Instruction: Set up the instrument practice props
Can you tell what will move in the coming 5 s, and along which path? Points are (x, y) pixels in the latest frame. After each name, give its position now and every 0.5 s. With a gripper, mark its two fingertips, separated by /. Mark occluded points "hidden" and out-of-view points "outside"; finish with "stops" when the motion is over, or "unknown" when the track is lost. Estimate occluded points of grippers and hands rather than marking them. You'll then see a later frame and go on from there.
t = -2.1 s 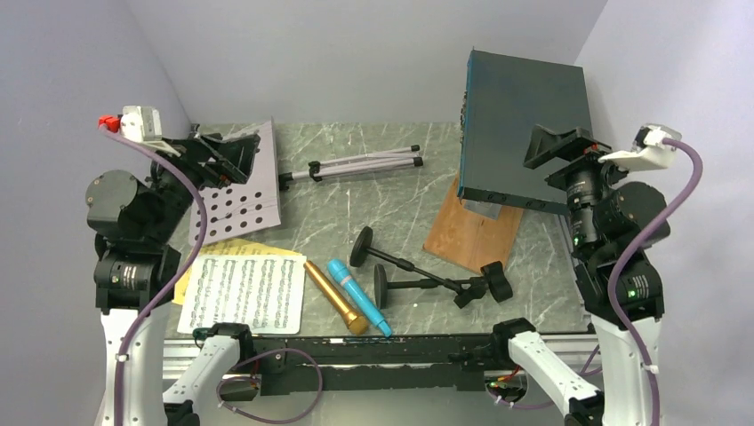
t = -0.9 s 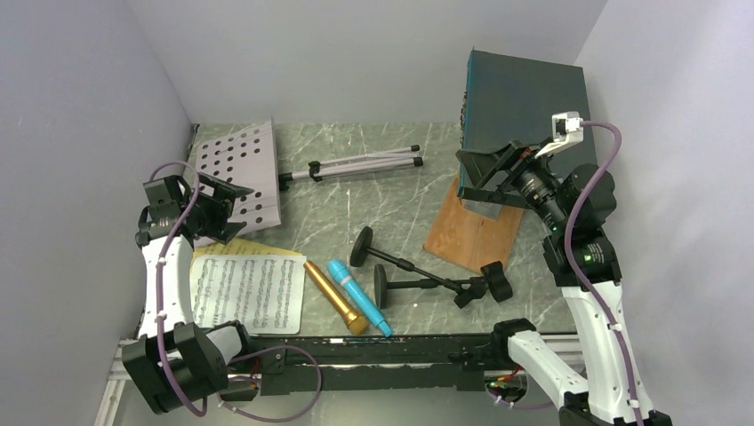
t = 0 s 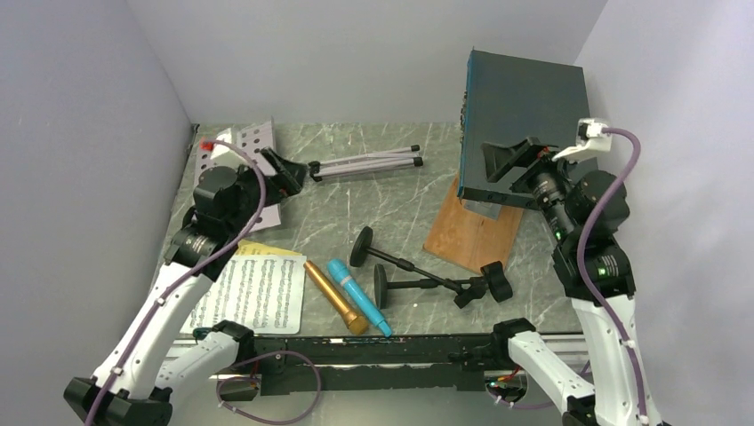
lilac perforated music stand: (262, 175) (262, 175) (262, 175) (262, 174) (261, 174) (262, 159) (292, 86) (332, 73) (344, 82) (335, 80) (318, 79)
robot's left gripper: (276, 177)/(305, 166) (247, 238)/(253, 206) (256, 244)/(250, 220) (253, 224)/(249, 207) (253, 206)/(252, 202) (248, 179)/(248, 178) (272, 116)/(272, 116) (300, 120)/(300, 121) (304, 131)/(305, 133) (300, 127)/(304, 141) (281, 110)/(299, 128)
robot's right gripper: (484, 142)/(520, 147) (464, 148)/(497, 150) (468, 152)/(501, 151) (465, 155)/(498, 152) (464, 157)/(497, 152) (462, 160)/(493, 154) (436, 165)/(463, 155) (395, 139)/(419, 137) (388, 110)/(393, 117) (380, 116)/(380, 116) (368, 103)/(368, 103)

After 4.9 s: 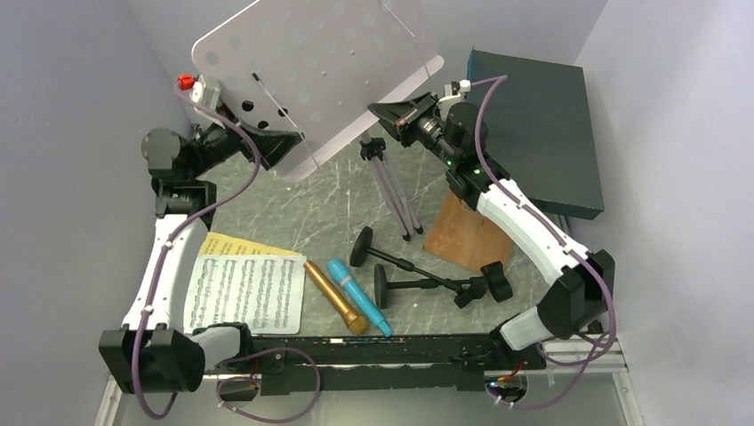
lilac perforated music stand: (320, 80) (304, 73) (322, 59) (337, 56) (350, 54) (348, 55) (348, 65) (359, 71) (367, 73) (360, 68) (360, 68)
robot's left gripper: (286, 111)/(302, 134) (188, 125)/(234, 137) (232, 196)/(261, 185) (338, 163)/(353, 170) (353, 153)/(363, 158) (358, 149)/(359, 149) (358, 154)/(360, 155) (366, 158)/(367, 160) stops
robot's right gripper: (370, 106)/(370, 107) (353, 92)/(353, 92) (366, 85)/(366, 85) (369, 88)/(369, 88) (377, 87)/(377, 87) (378, 89)/(378, 90) (375, 94)/(376, 96) (380, 102)/(392, 118) (387, 147)/(414, 130) (378, 173)/(400, 159) (378, 163)/(394, 157)

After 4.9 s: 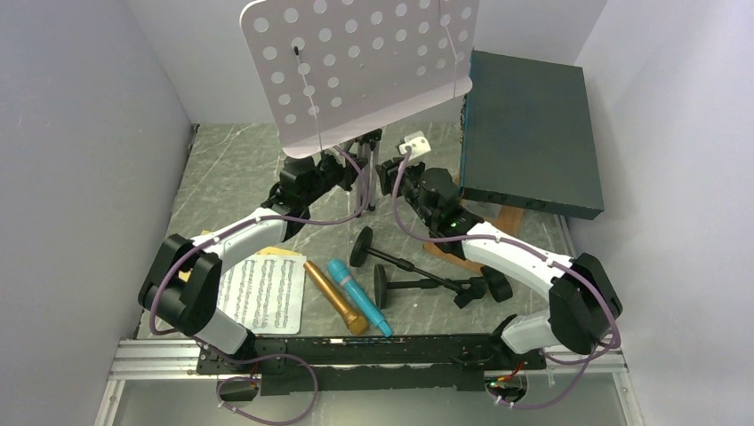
lilac perforated music stand: (360, 68) (360, 68) (358, 67) (350, 58) (334, 44) (321, 46) (324, 57) (322, 57) (317, 55) (316, 51) (324, 48)
robot's left gripper: (365, 160)/(366, 161) (365, 160)/(366, 161) (365, 160)/(367, 161) (363, 159)/(364, 160) (350, 156)/(351, 157) (344, 158)/(345, 159) (347, 189)/(364, 197) (333, 179)/(355, 184) (344, 165)/(348, 166) (330, 174)/(333, 176) (324, 193)/(327, 195)
robot's right gripper: (377, 165)/(393, 158) (372, 132)/(394, 124) (356, 115)/(377, 106) (354, 102)/(363, 99) (340, 89)/(349, 85) (331, 91)/(339, 87) (339, 97)/(347, 93) (342, 96)/(351, 92) (331, 85)/(339, 80) (333, 85)/(341, 79) (331, 105)/(339, 98)

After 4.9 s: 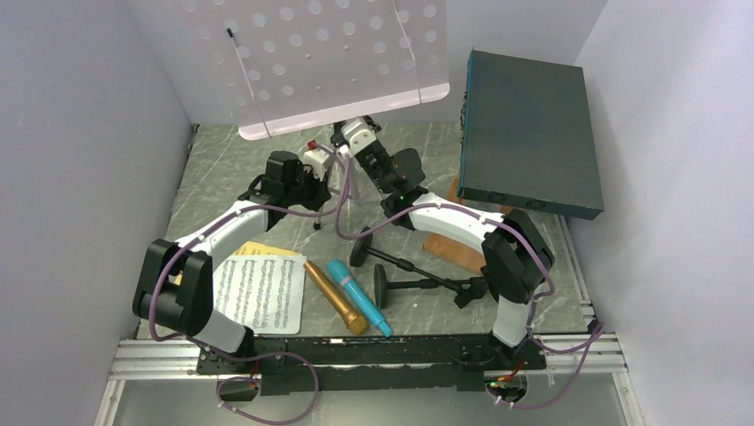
lilac perforated music stand: (323, 51) (332, 31) (277, 41) (281, 41) (284, 41) (286, 42) (283, 42) (321, 38) (332, 39) (329, 38) (325, 37)
robot's left gripper: (324, 193)/(327, 195) (305, 189)/(308, 191) (287, 190)/(290, 191) (291, 188)/(295, 189) (292, 188)/(296, 189) (294, 188)/(297, 189) (295, 188)/(298, 190) (306, 191)/(309, 193) (309, 182)/(332, 193) (341, 172)/(343, 174) (327, 175)/(328, 177)
robot's right gripper: (330, 104)/(338, 97) (331, 106)/(338, 99) (334, 99)/(334, 99) (321, 119)/(340, 106) (301, 112)/(332, 99) (279, 104)/(309, 92) (293, 90)/(300, 87) (319, 89)/(328, 83) stops

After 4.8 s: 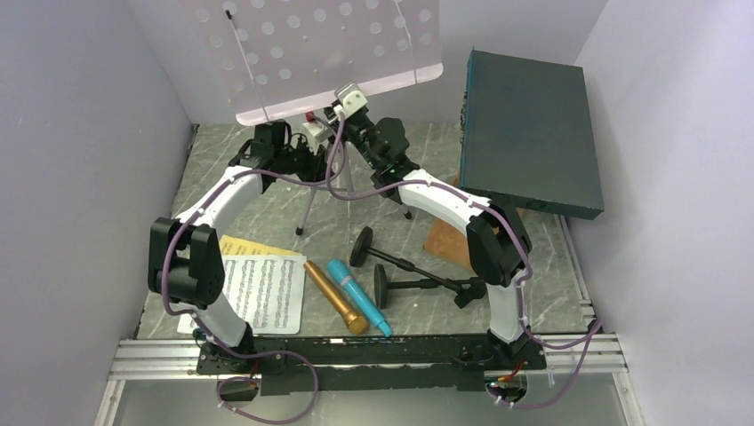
lilac perforated music stand: (322, 36) (331, 38) (343, 15) (337, 13) (331, 11) (320, 11) (305, 10) (298, 10) stops
robot's left gripper: (330, 172)/(332, 174) (321, 175)/(323, 178) (325, 174)/(327, 176) (319, 178)/(321, 181) (316, 180)/(319, 184) (284, 199)/(304, 209) (282, 146)/(303, 151) (307, 125)/(325, 133) (330, 128)/(332, 130) stops
robot's right gripper: (318, 91)/(328, 84) (323, 92)/(334, 85) (332, 76)/(341, 70) (323, 62)/(331, 56) (322, 68)/(330, 63) (316, 70)/(324, 64) (301, 70)/(308, 64) (296, 71)/(303, 66) (300, 76)/(308, 69) (338, 137)/(366, 120) (328, 166)/(343, 160)

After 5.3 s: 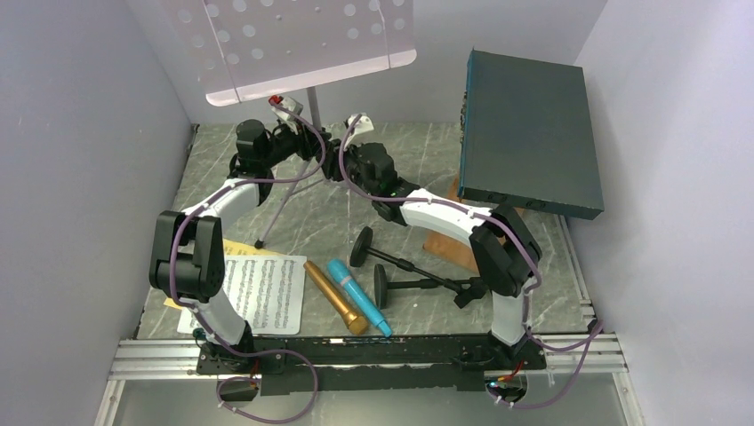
robot's right gripper: (318, 156)/(327, 154) (332, 149)/(332, 149) (329, 162)/(346, 160) (310, 168)/(326, 161) (316, 153)/(322, 152) (323, 153)/(326, 154) (326, 160)/(336, 167) (322, 194)/(338, 172) (316, 184)/(324, 159) (318, 159)/(319, 155) (323, 158)/(329, 157)

